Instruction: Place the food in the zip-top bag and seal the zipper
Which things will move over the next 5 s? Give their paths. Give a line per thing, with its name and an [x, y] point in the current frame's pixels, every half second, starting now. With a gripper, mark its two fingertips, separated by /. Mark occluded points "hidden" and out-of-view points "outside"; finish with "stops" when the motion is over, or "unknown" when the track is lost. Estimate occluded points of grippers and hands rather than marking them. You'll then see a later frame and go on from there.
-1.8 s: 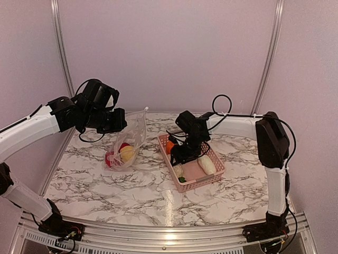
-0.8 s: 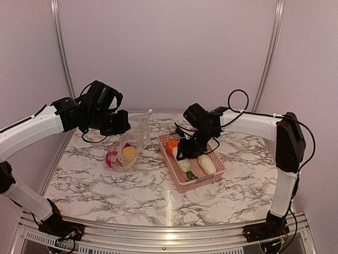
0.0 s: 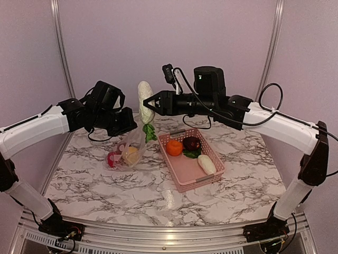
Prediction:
clear zip-top bag: [129, 145] [127, 143] [125, 144] [125, 143] [127, 140] [132, 135] [135, 128] [118, 132] [125, 138] [127, 139] [127, 131]
textured white radish with green leaves: [146, 108] [136, 109] [135, 117] [134, 116] [135, 123] [138, 138] [140, 148] [115, 152] [124, 158] [125, 159] [126, 153]
yellow fruit: [130, 155] [128, 153] [127, 153] [127, 153] [130, 151] [137, 146] [148, 141] [118, 146] [128, 152] [130, 153] [129, 148]
bright red fruit: [114, 159] [113, 159] [112, 159] [112, 159] [117, 159] [131, 159] [139, 157] [105, 158] [113, 162] [114, 162] [118, 159]
red fruit: [126, 149] [125, 148] [125, 148] [125, 148] [130, 147] [141, 145] hidden [110, 147] hidden hidden hidden
robot's left gripper: [136, 126]/[136, 126] [133, 120]/[133, 119] [129, 119]/[129, 119] [126, 119]/[126, 119] [123, 113]/[123, 112] [123, 113]/[123, 113] [117, 101]/[117, 101] [116, 107]/[117, 107] [120, 116]/[120, 116] [123, 119]/[124, 118] [123, 104]/[123, 104]
robot's right gripper: [145, 102]/[152, 103] [134, 104]/[141, 104] [131, 112]/[143, 110] [137, 104]/[147, 102] [139, 111]/[148, 110] [140, 126]/[141, 126] [135, 110]/[135, 110] [134, 96]/[144, 97] [175, 120]/[186, 120] [192, 137]/[202, 136] [199, 160]/[208, 157]

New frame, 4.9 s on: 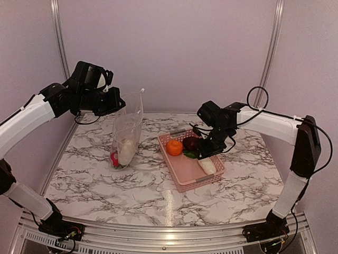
clear zip-top bag: [127, 131] [131, 132] [131, 132] [130, 132] [131, 132] [132, 133] [136, 134] [138, 135] stops
textured white radish with green leaves: [125, 153] [134, 156] [134, 156] [134, 156] [134, 156] [135, 157] [137, 157] stops
smooth white radish with green leaves: [203, 162] [203, 162] [203, 162] [202, 162] [202, 152] [185, 127] [165, 99] [149, 87] [139, 91] [139, 123] [134, 138]
yellow fruit: [128, 148] [142, 148] [142, 148] [142, 148] [142, 148] [143, 148] [144, 149] stops
bright red fruit: [116, 159] [129, 162] stops
robot's left gripper: [124, 105]/[124, 105] [121, 111]/[121, 111] [120, 112]/[121, 112] [121, 112]/[121, 112] [122, 112]/[122, 111] [124, 112]/[124, 112] [128, 113]/[128, 113] [132, 114]/[133, 114] [134, 109]/[134, 109] stops
robot's right gripper: [199, 158]/[207, 155] [200, 161]/[210, 157] [201, 166]/[211, 161] [201, 165]/[209, 161] [203, 154]/[211, 153] [186, 134]/[195, 132] [167, 100]/[174, 98] [148, 94]/[155, 93] [140, 101]/[147, 99] [138, 109]/[149, 106] [149, 103]/[160, 101]

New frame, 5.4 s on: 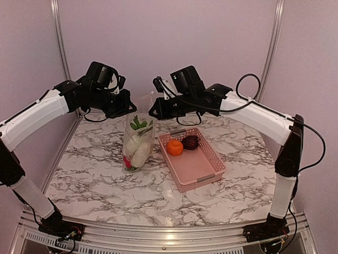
clear zip-top bag: [139, 135] [131, 128] [122, 129] [126, 136] [126, 139] stops
textured white radish with green leaves: [140, 156] [132, 151] [121, 151] [123, 157] [124, 159] stops
smooth white radish with green leaves: [135, 137] [126, 136] [115, 140] [120, 148] [122, 149] stops
dark red fruit: [190, 142] [190, 142] [190, 142] [190, 142] [190, 142] [190, 142] [188, 145] [186, 148] [186, 148] [186, 147] [185, 145]
yellow fruit: hidden hidden [128, 145] [131, 151] [133, 153] stops
bright red fruit: [129, 161] [122, 157] [111, 155] stops
robot's left gripper: [135, 109]/[135, 109] [125, 105]/[126, 105] [117, 104]/[118, 104] [122, 115]/[123, 115] [122, 119]/[122, 119] [122, 119]/[122, 119] [123, 120]/[123, 120] [123, 120]/[123, 120] [123, 120]/[123, 120] [123, 123]/[124, 123] [123, 124]/[123, 124]
robot's right gripper: [150, 113]/[151, 113] [147, 101]/[148, 101] [156, 98]/[166, 99] [181, 125]/[191, 125] [186, 139]/[195, 137] [182, 134]/[193, 131] [184, 142]/[196, 139] [184, 149]/[197, 146] [183, 146]/[197, 144] [180, 144]/[194, 144] [182, 146]/[193, 146]

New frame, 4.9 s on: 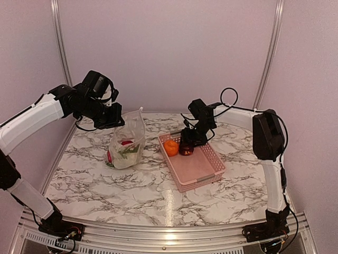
clear zip-top bag: [127, 140] [127, 140] [127, 141] [127, 143] [127, 142] [127, 141] [128, 141] [129, 137] [131, 134] [133, 135] [136, 137]
textured white radish with green leaves: [125, 160] [125, 160] [125, 160] [125, 160] [124, 160] [124, 161] [125, 161] [128, 159] [132, 158] stops
dark red fruit: [186, 147] [181, 126] [158, 110] [142, 118] [132, 135] [130, 145] [132, 143] [134, 140] [139, 138] [141, 138] [143, 138]
bright red fruit: [112, 157] [112, 157] [112, 157] [112, 157] [112, 157] [112, 157] [112, 157] [116, 158] [121, 159] stops
robot's left gripper: [123, 124]/[123, 124] [123, 124]/[123, 124] [124, 124]/[124, 124] [126, 123]/[126, 123] [125, 121]/[125, 121] [125, 119]/[125, 119] [121, 125]/[126, 124] [121, 128]/[127, 127] [116, 121]/[117, 121] [121, 118]/[121, 118] [124, 118]/[124, 118]
robot's right gripper: [181, 146]/[193, 146] [180, 127]/[192, 127] [153, 110]/[164, 111] [135, 114]/[145, 113] [126, 125]/[144, 119] [139, 125]/[155, 122] [146, 131]/[146, 131] [144, 119]/[144, 119] [141, 114]/[145, 115] [159, 105]/[168, 107] [170, 122]/[181, 123]

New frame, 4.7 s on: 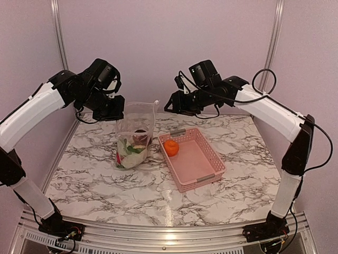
orange fruit: [171, 148] [171, 148] [171, 148] [171, 148] [171, 148] [171, 148] [175, 142] [165, 120] [153, 102] [147, 103] [142, 119]
robot's right gripper: [166, 109]/[175, 111] [170, 127]/[182, 127] [167, 142]/[182, 141] [164, 143]/[178, 142] [165, 145]/[179, 145] [165, 148]/[179, 147] [170, 142]/[183, 142] [168, 112]/[180, 113] [148, 104]/[159, 101] [141, 104]/[152, 100] [136, 117]/[149, 112]

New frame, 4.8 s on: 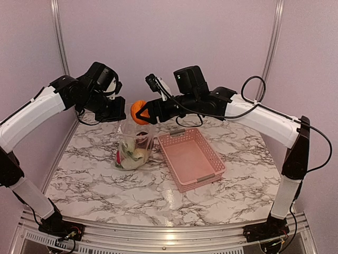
clear zip-top bag: [135, 138] [135, 139] [137, 139] [136, 147] [138, 150] [139, 151] [137, 149] [136, 147] [139, 150] [143, 155] [146, 158]
textured white radish with green leaves: [133, 161] [132, 162] [132, 162] [130, 169] [133, 172] [133, 173] [130, 170] [126, 168] [127, 169] [128, 172] [130, 172]
smooth white radish with green leaves: [127, 148] [127, 149] [127, 150] [128, 154] [131, 157] [132, 157] [129, 157] [126, 156] [127, 158] [130, 160] [132, 160]
dark red fruit: [143, 140] [143, 140] [144, 141] [147, 148] [149, 152] [149, 153] [152, 156] [157, 160] [160, 165] [163, 169] [165, 172]
orange fruit: [142, 112] [142, 133] [143, 148] [141, 158] [142, 161] [143, 162] [142, 161] [141, 160] [143, 162] [145, 165] [147, 167]
yellow fruit: [141, 155] hidden hidden hidden hidden hidden hidden [142, 174] [144, 177] [146, 181] [147, 182]
bright red fruit: [121, 158] [121, 157] [121, 157] hidden [121, 165] [121, 164] hidden hidden hidden hidden hidden
robot's left gripper: [125, 117]/[125, 117] [124, 116]/[124, 116] [126, 118]/[126, 118] [127, 129]/[127, 129] [131, 133]/[131, 133] [133, 131]/[134, 131] [132, 130]/[132, 130] [124, 97]/[132, 104] [150, 107]/[156, 120] [155, 119]/[158, 130] [161, 121]/[164, 129]
robot's right gripper: [138, 115]/[149, 111] [134, 110]/[150, 105] [144, 104]/[160, 100] [172, 114]/[180, 107] [172, 143]/[175, 132] [169, 147]/[171, 138] [168, 141]/[168, 141] [158, 132]/[158, 132] [156, 125]/[156, 125] [163, 130]/[163, 130] [167, 133]/[167, 133]

